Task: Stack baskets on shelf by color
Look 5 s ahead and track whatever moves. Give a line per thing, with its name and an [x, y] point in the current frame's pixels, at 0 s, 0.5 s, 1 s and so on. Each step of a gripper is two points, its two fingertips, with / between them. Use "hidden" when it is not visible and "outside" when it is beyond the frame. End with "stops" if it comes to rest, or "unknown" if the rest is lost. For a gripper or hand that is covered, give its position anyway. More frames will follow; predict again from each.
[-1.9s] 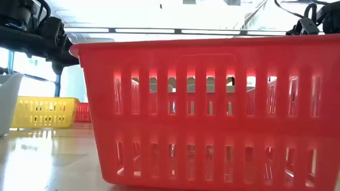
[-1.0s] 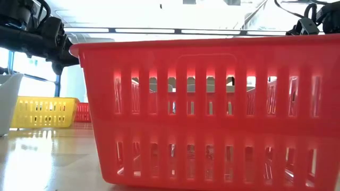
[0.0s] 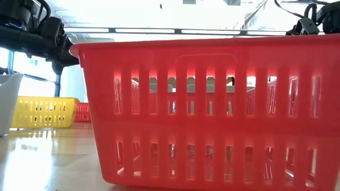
robot's left gripper: [92, 61]/[92, 58] [92, 61]/[92, 58] [92, 61]/[92, 58] [92, 62]/[92, 59] [89, 69]/[92, 61] [96, 31]/[94, 20] [110, 19]/[108, 9] [124, 8]/outside [135, 29]/[130, 22] [134, 55]/[126, 51] [130, 82]/[120, 80]

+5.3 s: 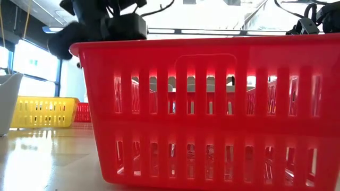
grey plastic basket with handle cutout: hidden hidden hidden hidden [139, 20] [136, 31] [134, 46] hidden hidden hidden hidden
robot's left gripper: [128, 100]/[117, 101] [121, 116]/[116, 117] [108, 107]/[108, 107] [117, 64]/[117, 64] [133, 24]/[133, 24] [130, 39]/[130, 39] [125, 58]/[125, 58] [124, 66]/[124, 66] [122, 68]/[122, 68] [125, 66]/[125, 66] [127, 62]/[126, 62]

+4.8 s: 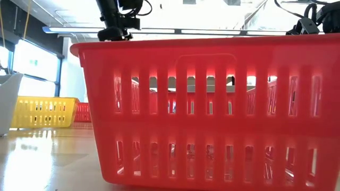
robot's left gripper: [127, 61]/[127, 62] [125, 64]/[124, 64] [125, 66]/[124, 66] [125, 66]/[123, 67] [126, 64]/[122, 66] [128, 51]/[125, 53] [131, 34]/[130, 33] [136, 22]/[135, 14] [130, 18]/[129, 9] [130, 22]/[129, 14] [132, 22]/[130, 15]
robot's right gripper: [258, 61]/[257, 68] [258, 61]/[257, 68] [258, 61]/[257, 68] [258, 61]/[257, 68] [258, 61]/[257, 68] [258, 61]/[257, 68] [258, 61]/[257, 68] [258, 61]/[257, 68] [256, 58]/[256, 67] [256, 40]/[255, 50] [260, 34]/[262, 42]

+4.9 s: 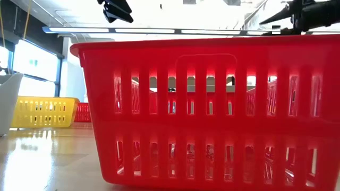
yellow slotted basket: hidden hidden hidden hidden hidden hidden hidden hidden [245, 51] [221, 30] hidden
robot's left gripper: [132, 21]/[130, 14] [132, 25]/[131, 19] [133, 25]/[131, 20] [133, 26]/[131, 20] [132, 26]/[131, 20] [133, 26]/[131, 20] [133, 26]/[132, 20] [132, 28]/[132, 23] [132, 28]/[133, 22] [123, 34]/[127, 27] [105, 40]/[108, 35]
robot's right gripper: [258, 28]/[259, 37] [257, 39]/[261, 46] [261, 71]/[266, 75] [268, 90]/[274, 91] [275, 102]/[280, 102] [284, 113]/[288, 111] [289, 110]/[290, 110] [278, 84]/[278, 84] [255, 49]/[255, 49] [223, 22]/[223, 22] [212, 48]/[212, 48]

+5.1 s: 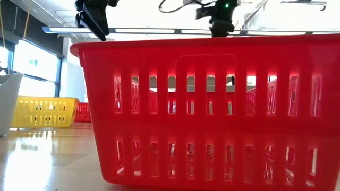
robot's left gripper: [105, 40]/[107, 36] [105, 40]/[107, 36] [105, 40]/[107, 36] [105, 40]/[107, 36] [106, 41]/[107, 36] [99, 39]/[100, 36] [80, 40]/[80, 38] [74, 43]/[76, 42] [70, 50]/[76, 49] [67, 64]/[67, 63] [71, 72]/[68, 73]
robot's right gripper: [211, 53]/[211, 53] [216, 62]/[216, 62] [216, 63]/[216, 63] [215, 64]/[215, 63] [211, 55]/[212, 55] [210, 49]/[211, 49] [206, 38]/[208, 39] [206, 37]/[208, 37] [209, 41]/[210, 41] [212, 45]/[213, 45] [212, 45]/[213, 45]

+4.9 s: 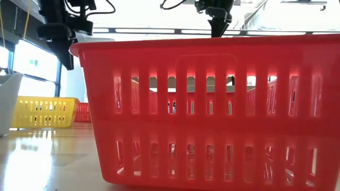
red slotted basket: [79, 112] [79, 112] [79, 112] [79, 112] [79, 111] [78, 110] [75, 106] [72, 97] [72, 78] [82, 54] [99, 31]
robot's left gripper: [73, 70]/[70, 70] [78, 79]/[73, 82] [77, 89]/[71, 94] [78, 98]/[72, 104] [74, 105]/[71, 108] [73, 106]/[73, 107] [72, 102]/[72, 102] [68, 87]/[68, 87] [68, 67]/[68, 67] [79, 44]/[79, 44] [94, 22]/[94, 22]
robot's right gripper: [212, 45]/[213, 45] [211, 45]/[212, 45] [210, 45]/[211, 45] [210, 45]/[211, 45] [210, 45]/[211, 45] [210, 45]/[211, 45] [210, 45]/[211, 45] [210, 45]/[212, 45] [210, 45]/[212, 45] [217, 46]/[220, 46] [221, 46]/[224, 46]

